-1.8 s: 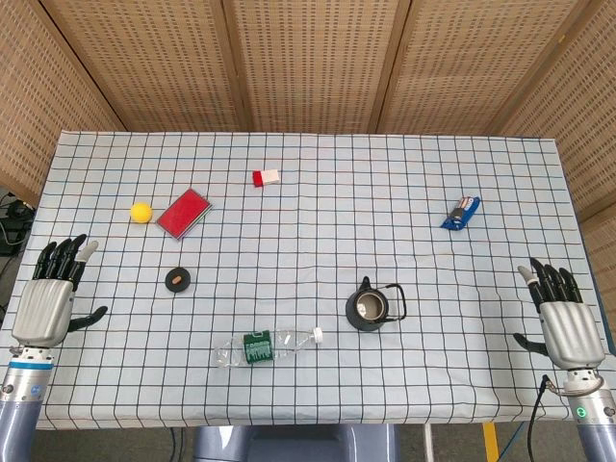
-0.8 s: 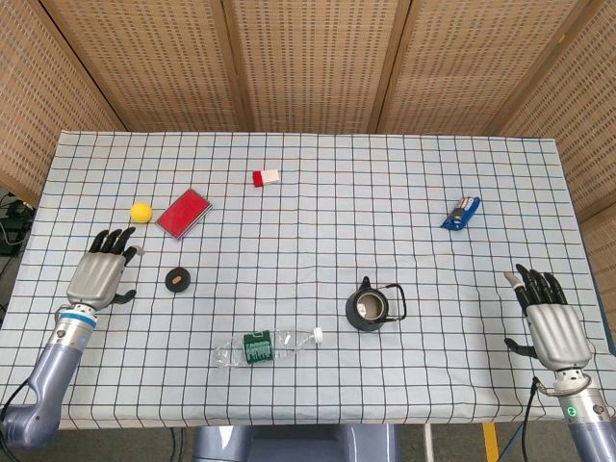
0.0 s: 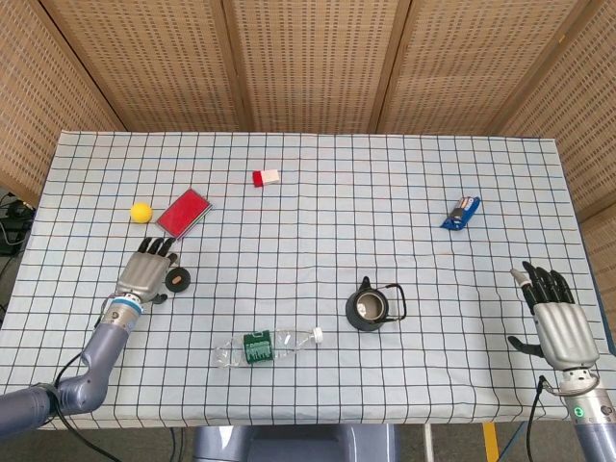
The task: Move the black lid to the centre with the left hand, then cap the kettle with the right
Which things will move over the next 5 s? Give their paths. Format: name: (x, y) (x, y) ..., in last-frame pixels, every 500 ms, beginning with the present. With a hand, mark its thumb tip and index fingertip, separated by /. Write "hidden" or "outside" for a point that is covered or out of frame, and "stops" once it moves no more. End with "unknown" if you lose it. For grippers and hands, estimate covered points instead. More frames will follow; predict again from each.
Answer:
black round lid: (177, 280) (177, 280) (180, 279) (207, 264) (264, 254) (297, 261) stops
left robot hand: (167, 295)/(175, 264) (175, 295)/(186, 266) (178, 292)/(187, 265) (204, 278)/(217, 249) (261, 268)/(277, 241) (288, 271)/(305, 235) (232, 271)/(247, 216) (137, 296)/(133, 230) (107, 312)/(97, 246) (96, 314)/(81, 244) (93, 312)/(78, 242)
right robot hand: (508, 338)/(512, 269) (511, 336)/(515, 269) (511, 335)/(516, 268) (513, 333)/(520, 265) (519, 331)/(529, 261) (526, 329)/(536, 259) (519, 333)/(528, 264) (514, 332)/(522, 264) (446, 302)/(440, 237) (343, 294)/(325, 240) (317, 287)/(304, 240)

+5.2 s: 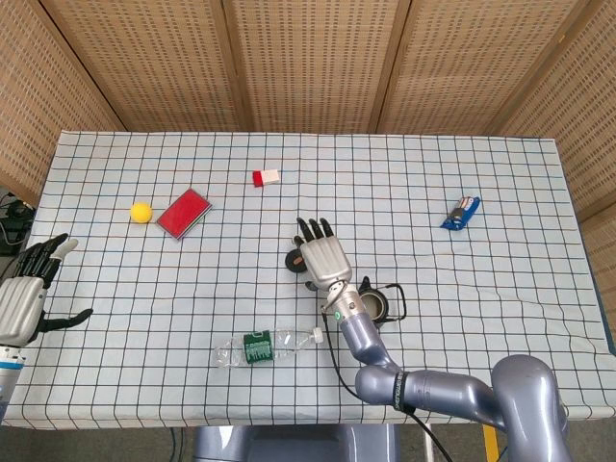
black round lid: (297, 261) (297, 261) (297, 261) (297, 261) (299, 261) (297, 259) (341, 272) (362, 292) (366, 305) stops
left robot hand: (91, 311)/(77, 242) (92, 310)/(79, 241) (94, 311)/(83, 242) (95, 311)/(84, 243) (98, 314)/(88, 244) (96, 313)/(85, 244) (96, 318)/(85, 248) stops
right robot hand: (306, 284)/(295, 241) (304, 280)/(293, 242) (302, 276)/(292, 244) (300, 275)/(289, 244) (302, 275)/(292, 245) (301, 273)/(291, 244) (345, 285)/(334, 256) (366, 304)/(354, 276) (369, 316)/(357, 289) stops

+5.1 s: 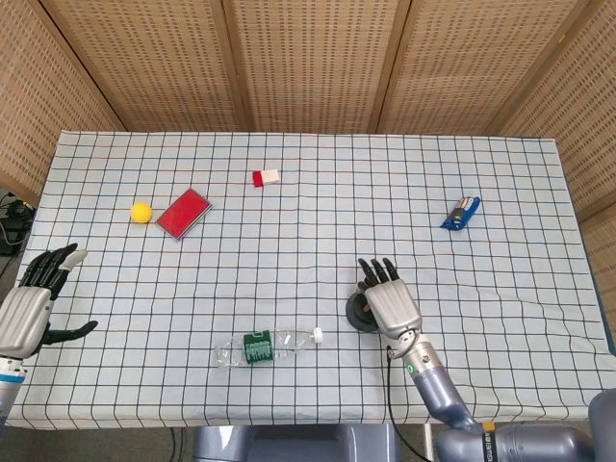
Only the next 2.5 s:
right robot hand: (371, 317)/(359, 291) (371, 317)/(357, 288) (374, 325)/(357, 291) (379, 334)/(361, 299) (378, 333)/(359, 301) (407, 328)/(391, 275)

